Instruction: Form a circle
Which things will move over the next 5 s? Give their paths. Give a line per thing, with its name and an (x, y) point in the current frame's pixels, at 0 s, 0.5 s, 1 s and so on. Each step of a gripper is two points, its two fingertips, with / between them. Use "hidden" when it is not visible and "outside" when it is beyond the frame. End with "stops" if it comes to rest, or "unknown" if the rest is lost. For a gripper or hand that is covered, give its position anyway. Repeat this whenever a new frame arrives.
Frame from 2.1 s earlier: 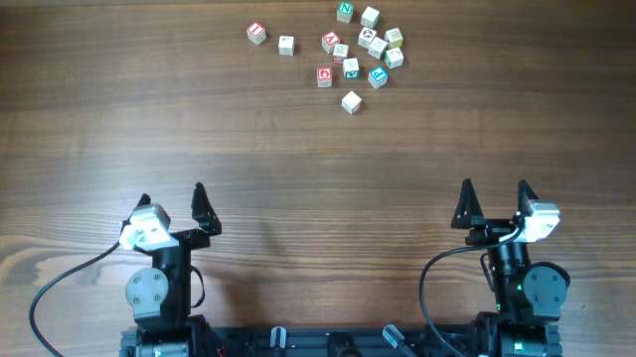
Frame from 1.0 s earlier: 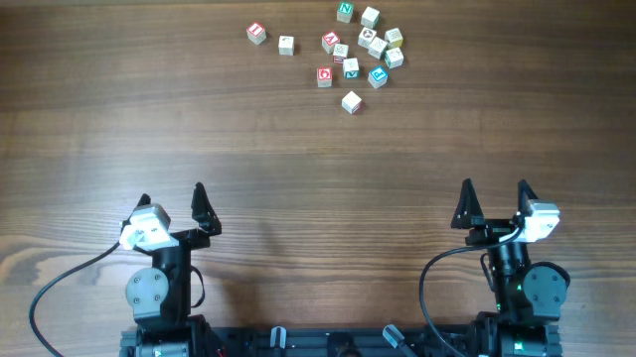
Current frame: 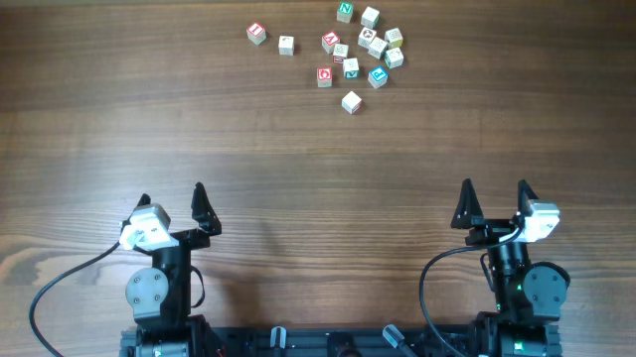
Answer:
robot's left gripper: (148, 197)/(199, 186) (159, 193)/(210, 187) (165, 187)/(217, 185) (226, 136)/(259, 147) (231, 68)/(277, 62) (274, 46)/(321, 42) (297, 70)/(336, 65) (309, 77)/(330, 75) (312, 77)/(322, 76) (315, 116)/(326, 114) (315, 143)/(325, 137)

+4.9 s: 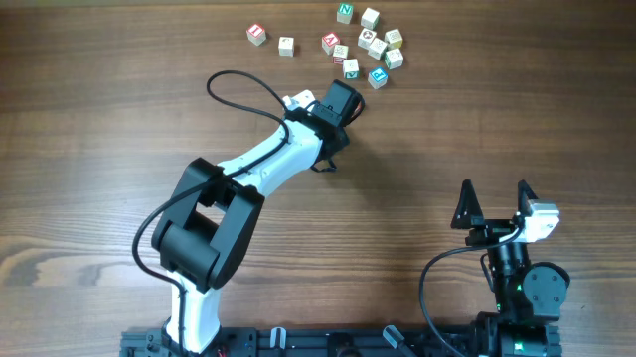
robot's left gripper: (316, 145)/(326, 140) (308, 140)/(317, 134) (308, 141)/(315, 134) (313, 142)/(323, 133) (309, 143)/(323, 130) (304, 114)/(343, 88) (299, 48)/(345, 40) (323, 14)/(365, 17) (325, 47)/(352, 51) (335, 54)/(345, 56) (332, 52)/(341, 53)

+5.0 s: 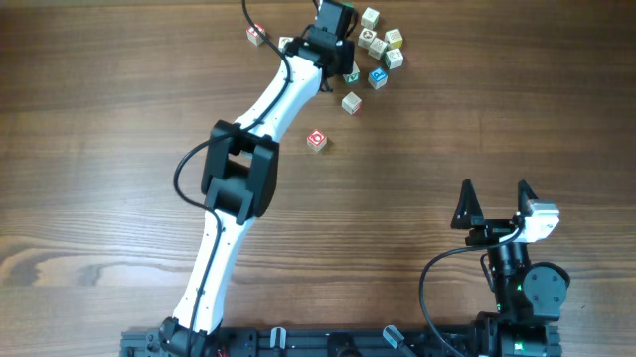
robot's left gripper: (332, 52)/(341, 53) (318, 64)/(330, 66) (342, 122)/(352, 124) (346, 134)/(355, 137) (339, 135)/(352, 141) (335, 126)/(357, 137) (342, 121)/(358, 130) (344, 120)/(361, 129) (346, 126)/(357, 131) stops

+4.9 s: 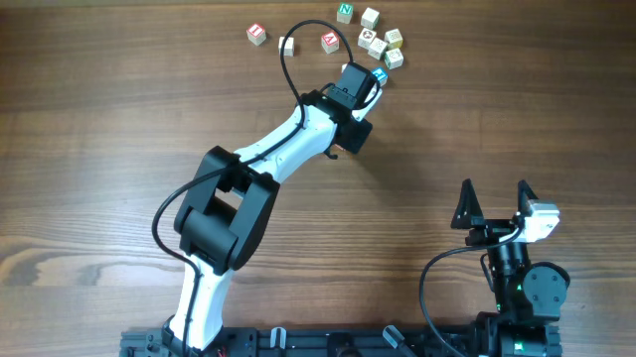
robot's left gripper: (346, 129)/(353, 134) (344, 129)/(351, 134) (343, 129)/(350, 134) (340, 128)/(347, 132) (332, 125)/(349, 136) stops

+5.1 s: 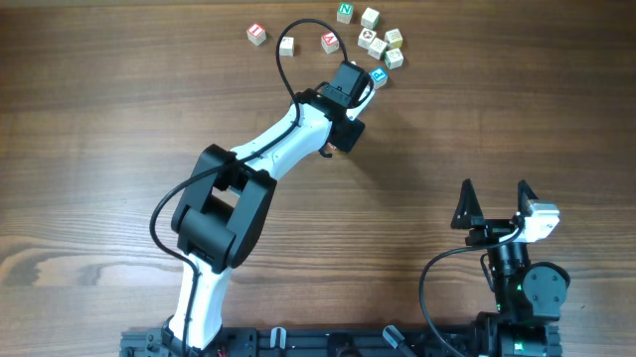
robot's left gripper: (336, 125)/(348, 133) (335, 124)/(349, 134) (336, 126)/(347, 134) (337, 126)/(346, 133) (337, 125)/(347, 133) (337, 125)/(347, 133) (336, 123)/(348, 133) (336, 123)/(348, 133) (329, 108)/(362, 136) (273, 74)/(322, 79) (203, 152)/(247, 130)
robot's right gripper: (469, 181)/(519, 184) (469, 181)/(519, 184) (469, 181)/(519, 184) (469, 181)/(519, 184) (469, 181)/(519, 184) (469, 181)/(519, 184) (469, 181)/(519, 184) (469, 181)/(519, 184) (469, 181)/(519, 184) (469, 181)/(519, 184) (472, 176)/(498, 179)

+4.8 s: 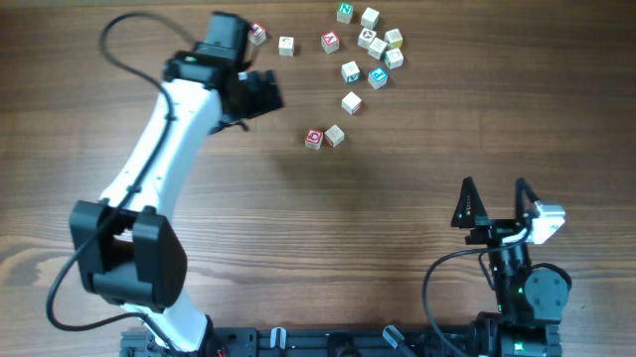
white block with green side: (394, 59) (394, 59) (394, 59) (394, 59) (394, 59) (394, 59) (394, 59) hidden (405, 99) (368, 142) hidden
robot's left gripper: (227, 119)/(272, 102) (199, 173)/(246, 152) (162, 188)/(216, 162) stops
robot's right gripper: (470, 178)/(516, 181) (458, 161)/(479, 174) (417, 123)/(435, 151) (393, 97)/(423, 117) (385, 57)/(421, 72) (368, 43)/(400, 50) (380, 65)/(404, 66) (386, 64)/(398, 64) (410, 57)/(422, 59) (359, 150)/(371, 150) (326, 171)/(338, 170)

